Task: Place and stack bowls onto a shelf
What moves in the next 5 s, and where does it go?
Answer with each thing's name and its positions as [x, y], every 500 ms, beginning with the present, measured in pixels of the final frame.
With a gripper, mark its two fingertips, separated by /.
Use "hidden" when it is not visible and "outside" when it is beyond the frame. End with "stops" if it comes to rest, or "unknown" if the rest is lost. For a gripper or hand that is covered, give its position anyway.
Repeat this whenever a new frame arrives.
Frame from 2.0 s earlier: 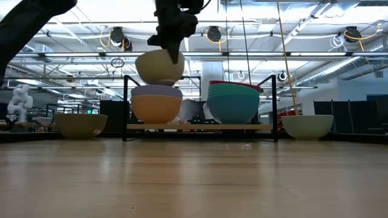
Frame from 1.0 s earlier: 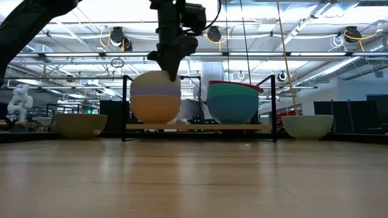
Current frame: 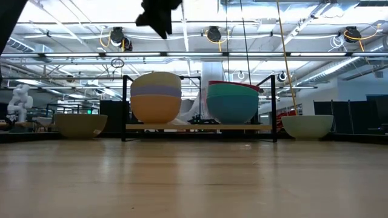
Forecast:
pale green bowl: [307, 127] [307, 127] [307, 127] [307, 127] [307, 127] [307, 127] [306, 127] [312, 109] [306, 60] [277, 51] [243, 53]
robot's left gripper: [167, 41]/[172, 36] [151, 4]/outside outside outside outside outside outside outside outside stops
robot's right gripper: outside [281, 36]/[286, 36] [289, 66]/[296, 68] [309, 98]/[313, 100] [313, 113]/[316, 114] [313, 123]/[316, 124] [310, 130]/[311, 130] [314, 115]/[314, 115] [309, 57]/[309, 57] [281, 34]/[281, 34] [252, 49]/[252, 49]

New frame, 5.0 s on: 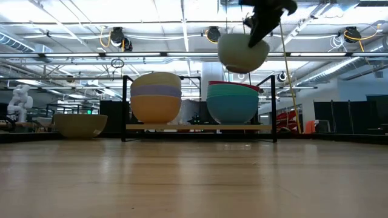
pale green bowl: [243, 53] [235, 69] [234, 75] [233, 76] [233, 76] [234, 81] [235, 85] stops
robot's left gripper: [142, 0]/outside [142, 0]/outside [142, 0]/outside [138, 2]/outside [138, 2]/outside [138, 2]/outside [138, 2]/outside [134, 14]/[141, 11] [108, 50]/[116, 50] [77, 86]/[85, 88] [71, 103]/[77, 104]
robot's right gripper: [252, 49]/[252, 49] [244, 69]/[244, 69] [239, 69]/[237, 69] [236, 60]/[231, 60] [227, 50]/[226, 50] [229, 64]/[229, 64] [232, 54]/[232, 54] [251, 5]/[251, 5] outside stops

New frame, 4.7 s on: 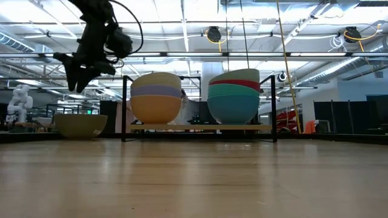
olive brown bowl: [81, 125] [81, 125] [82, 124] [88, 125] [92, 126] [93, 127] [90, 112] [85, 89] [92, 55] [130, 42] [156, 49]
robot's left gripper: [72, 94]/[79, 96] [78, 106]/[82, 107] [67, 122]/[70, 124] [70, 120]/[72, 123] [77, 119]/[77, 122] [88, 120]/[87, 123] [88, 123]/[88, 124] [91, 111]/[91, 111] [101, 51]/[101, 51] [138, 19]/[138, 18] [161, 40]/[162, 40]

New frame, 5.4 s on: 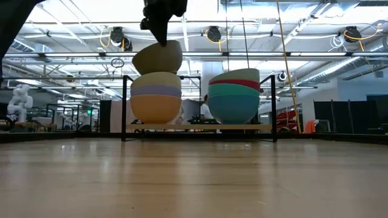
olive brown bowl: [158, 58] [159, 70] [156, 73] [153, 77] [152, 79] [152, 79] [152, 79] [153, 82] stops
robot's left gripper: [165, 46]/[165, 46] [168, 57]/[168, 57] [162, 67]/[162, 66] [160, 68]/[162, 66] [173, 40]/[176, 37] [166, 46]/[166, 46] [144, 81]/[144, 81] [151, 86]/[151, 86] [147, 61]/[147, 61] [133, 19]/[133, 19] [126, 13]/[126, 13]
robot's right gripper: outside outside outside outside outside outside outside outside outside [266, 36]/[266, 36] [256, 70]/[256, 70]

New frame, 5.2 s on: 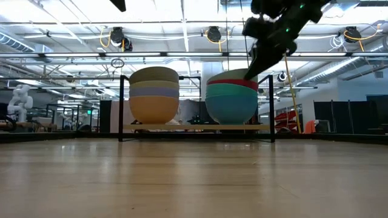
robot's left gripper: [126, 14]/[126, 14] [124, 14]/[124, 14] [124, 14]/[124, 14] outside outside [70, 17]/[70, 17] [67, 31]/[67, 30] [67, 45]/[67, 44] [79, 42]/[79, 42] [90, 47]/[90, 47] [103, 49]/[103, 49]
robot's right gripper: [249, 79]/[249, 79] [242, 94]/[242, 94] [241, 82]/[241, 82] [269, 5]/[269, 5] outside outside outside [335, 8]/[335, 8] [311, 30]/[311, 30] [300, 53]/[300, 53] [299, 64]/[299, 64]

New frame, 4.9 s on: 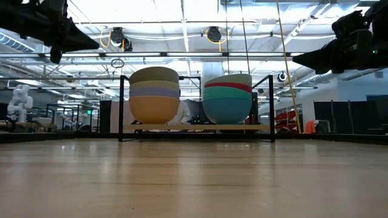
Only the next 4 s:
robot's left gripper: [102, 47]/[102, 47] [106, 67]/[106, 67] [106, 81]/[106, 81] stops

